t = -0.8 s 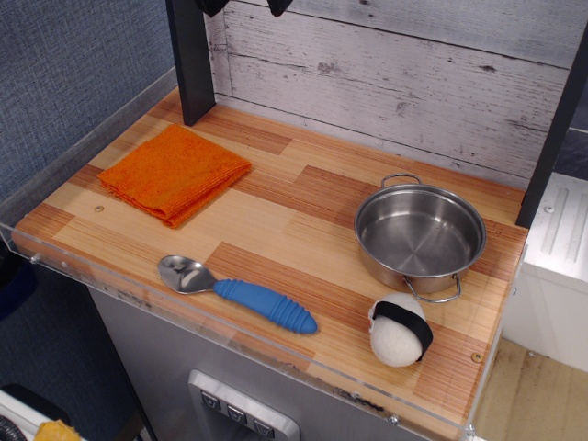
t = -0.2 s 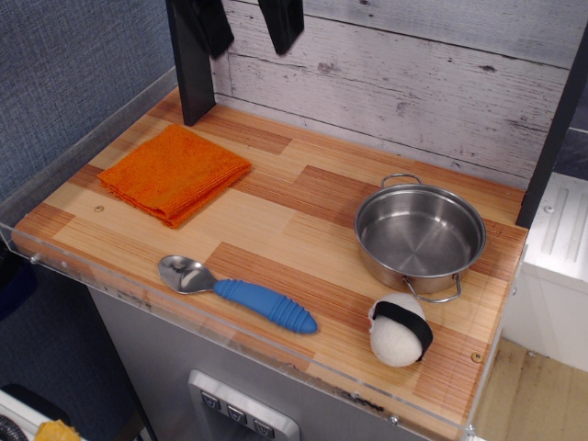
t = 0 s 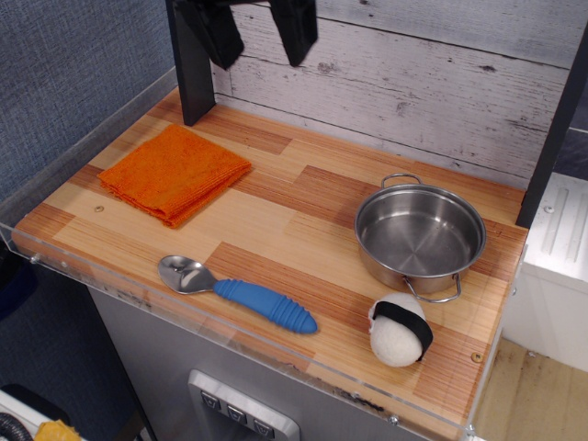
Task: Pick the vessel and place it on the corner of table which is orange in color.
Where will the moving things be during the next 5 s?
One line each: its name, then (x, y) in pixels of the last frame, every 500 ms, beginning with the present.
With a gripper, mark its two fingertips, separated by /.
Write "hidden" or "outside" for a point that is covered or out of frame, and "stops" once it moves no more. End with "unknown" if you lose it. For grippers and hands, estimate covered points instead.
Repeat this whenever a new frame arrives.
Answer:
steel pot with two handles: (420, 239) (420, 239) (420, 239) (420, 239) (420, 239) (423, 239) (441, 242) (449, 251) (426, 187) (334, 110) (213, 94)
black robot gripper: (226, 68)/(295, 65) (260, 152)/(338, 160) (270, 210)/(350, 214) (286, 248)/(365, 243) (314, 260)/(390, 252) (345, 266)/(409, 259) (372, 267)/(393, 263) (378, 263)/(396, 259) (347, 201)/(364, 196) (253, 131)/(270, 127) (141, 118)/(158, 113)

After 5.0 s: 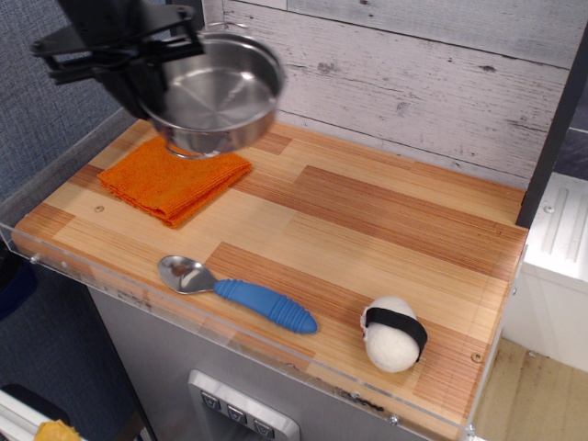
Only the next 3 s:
steel pot with two handles: (213, 94) (190, 109) (170, 130) (157, 157) (154, 168) stops
black robot gripper: (141, 118)/(158, 113) (127, 131)/(143, 126) (111, 150)/(127, 145) (99, 176)/(114, 171) (98, 190)/(117, 183) (72, 192)/(124, 178) (69, 154)/(132, 139)

